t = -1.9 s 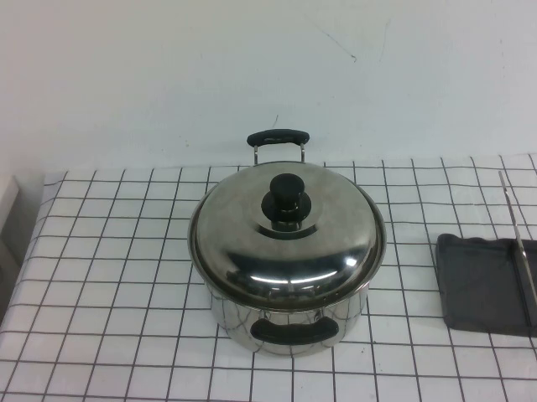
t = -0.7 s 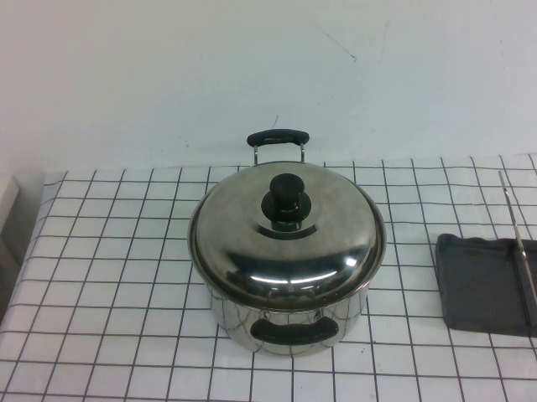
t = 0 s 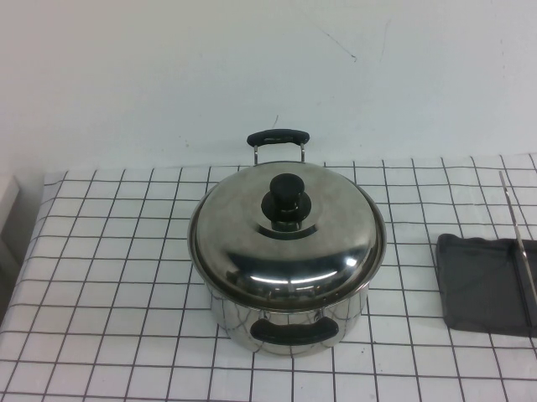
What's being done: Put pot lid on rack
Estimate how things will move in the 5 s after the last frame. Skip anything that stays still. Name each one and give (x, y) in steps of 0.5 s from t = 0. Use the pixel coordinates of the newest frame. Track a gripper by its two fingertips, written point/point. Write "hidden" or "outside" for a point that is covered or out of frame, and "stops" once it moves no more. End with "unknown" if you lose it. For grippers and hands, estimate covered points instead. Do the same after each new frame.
steel pot lid with black knob: (286, 232) (286, 232) (286, 232) (286, 232) (286, 232) (290, 218) (295, 194) (340, 192) (386, 190) (408, 197) (409, 196)
robot's left gripper: outside outside (166, 187)/(219, 213) (278, 166)/(329, 195) (273, 159)/(322, 178) (274, 169)/(318, 182) (309, 120)/(334, 136) (310, 61)/(338, 60) (355, 92)/(376, 84) (383, 133)/(397, 126) (386, 115)/(405, 118)

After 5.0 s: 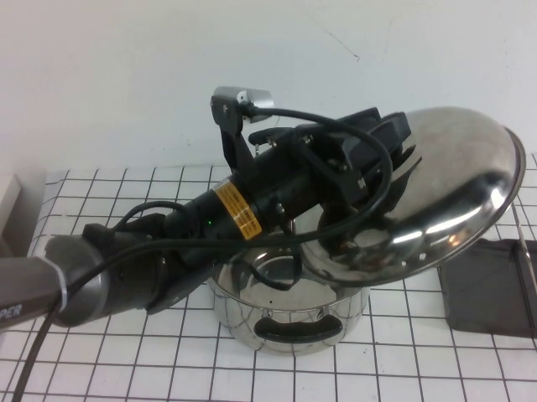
steel pot lid with black knob: (409, 196) (394, 155) (382, 124) (387, 129) (387, 129) (392, 119) (429, 112) (468, 97) (525, 153) (535, 184) (535, 204)
robot's left gripper: (386, 115)/(405, 118) (355, 66)/(373, 61) (336, 55)/(352, 45) (345, 60)/(362, 52) (345, 60)/(362, 52) (346, 57)/(362, 49) (351, 64)/(372, 57) (341, 70)/(376, 67) (212, 83)/(213, 84) (171, 110)/(171, 111) (181, 143)/(181, 143)
robot's right gripper: outside outside (499, 87)/(505, 101) (486, 61)/(490, 85) (445, 62)/(451, 90) (439, 40)/(442, 51) (439, 43)/(441, 49) (448, 43)/(449, 44) outside outside (531, 158)/(532, 159)

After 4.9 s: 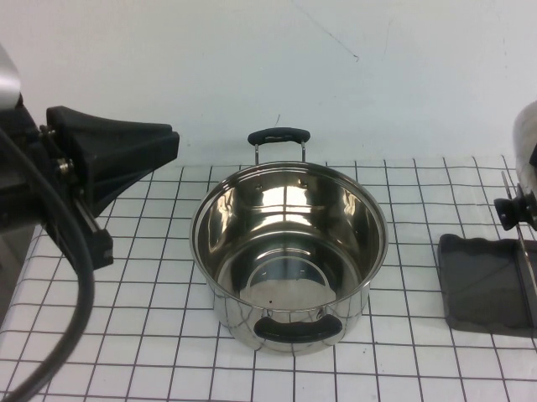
steel pot lid with black knob: (535, 203) (535, 210) (535, 219) (535, 225) stops
robot's left gripper: (180, 142)/(180, 142) (190, 156)/(190, 157) (200, 173)/(200, 173) (204, 183)/(205, 183) (186, 163)/(186, 164) (124, 182)/(125, 183) (28, 250)/(28, 250) (34, 309)/(34, 309) outside outside (45, 344)/(45, 344)
robot's right gripper: (533, 156)/(535, 156) (526, 158)/(535, 159) (513, 177)/outside outside outside outside outside outside outside outside outside

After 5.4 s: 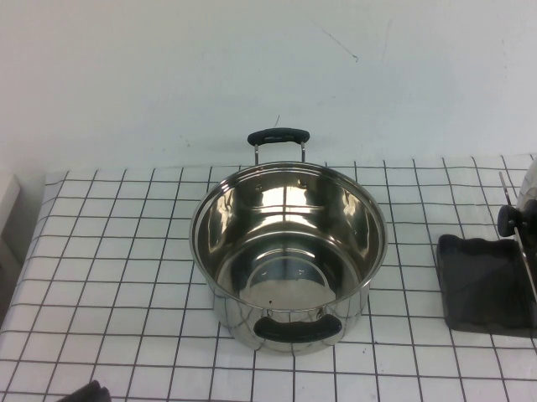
robot's left gripper: (103, 389)/(103, 389) outside outside outside outside (53, 342)/(53, 343) outside outside outside outside outside

